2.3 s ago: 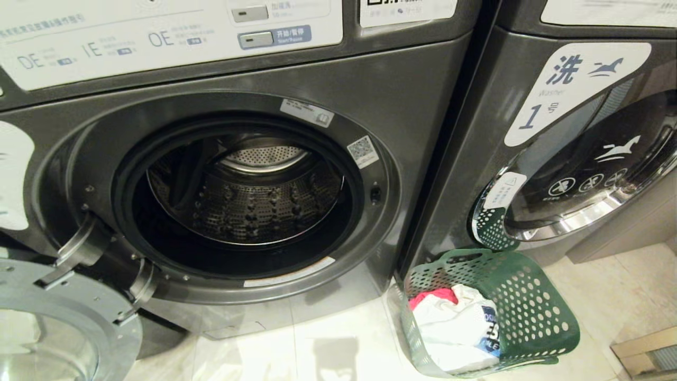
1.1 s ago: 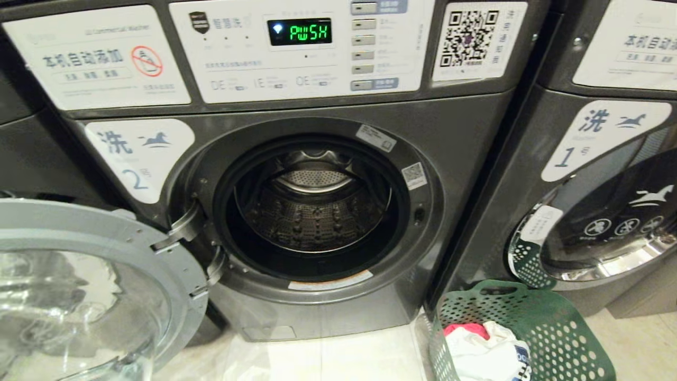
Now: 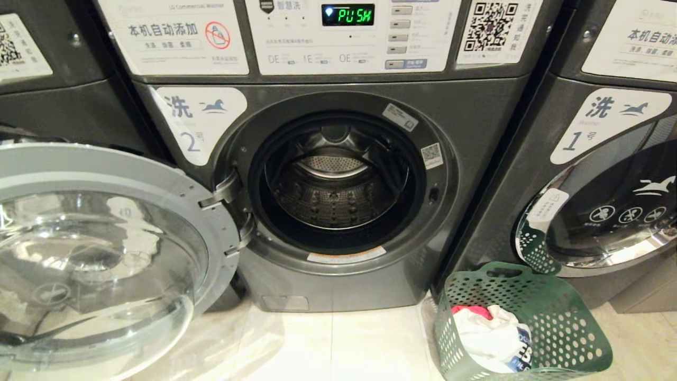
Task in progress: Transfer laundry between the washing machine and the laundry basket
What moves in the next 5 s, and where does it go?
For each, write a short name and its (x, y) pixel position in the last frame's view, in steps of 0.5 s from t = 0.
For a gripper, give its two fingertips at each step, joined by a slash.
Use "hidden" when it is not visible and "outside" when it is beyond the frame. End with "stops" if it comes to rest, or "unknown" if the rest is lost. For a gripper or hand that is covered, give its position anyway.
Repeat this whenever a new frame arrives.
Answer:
round glass washer door: (93, 260) (99, 246) (105, 233) (105, 233) (105, 233) (105, 233) (105, 233) (105, 233) (105, 235) (107, 250) (138, 276)
robot's left gripper: outside outside outside outside outside outside outside (16, 34)/(52, 28) (9, 84)/(44, 75) (14, 133)/(50, 121) (13, 174)/(55, 160)

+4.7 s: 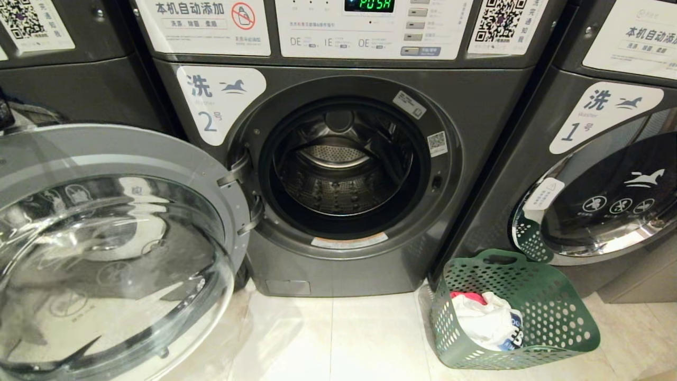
round glass washer door: (108, 257) (154, 286) (271, 230) (351, 184) (347, 169) stops
robot's left gripper: (12, 144)/(49, 133) (33, 180)/(75, 166) (182, 141)/(219, 122) (161, 90)/(204, 76) outside/(5, 202) outside stops
robot's right gripper: outside outside outside outside outside (521, 240)/(522, 239) (483, 228)/(485, 228) (465, 209)/(466, 208) (454, 197)/(455, 197) (442, 186)/(444, 185) (436, 180)/(437, 180)

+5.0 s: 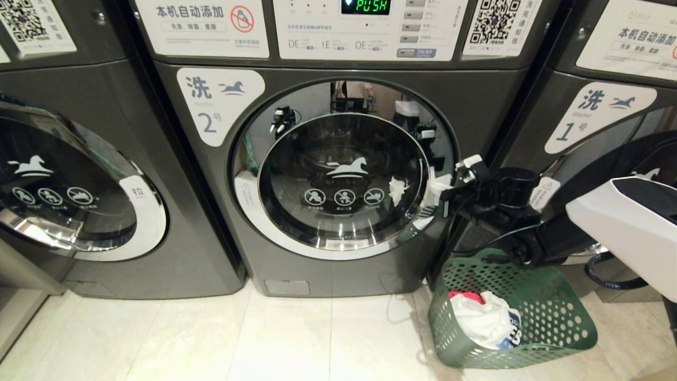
round glass washer door: (344, 169) (347, 166) (347, 167) (346, 168) (346, 169) (346, 169) (346, 170) (342, 177) (330, 198) stops
robot's right gripper: (436, 180)/(437, 180) (446, 187)/(447, 187) (520, 267)/(522, 267) outside outside outside outside stops

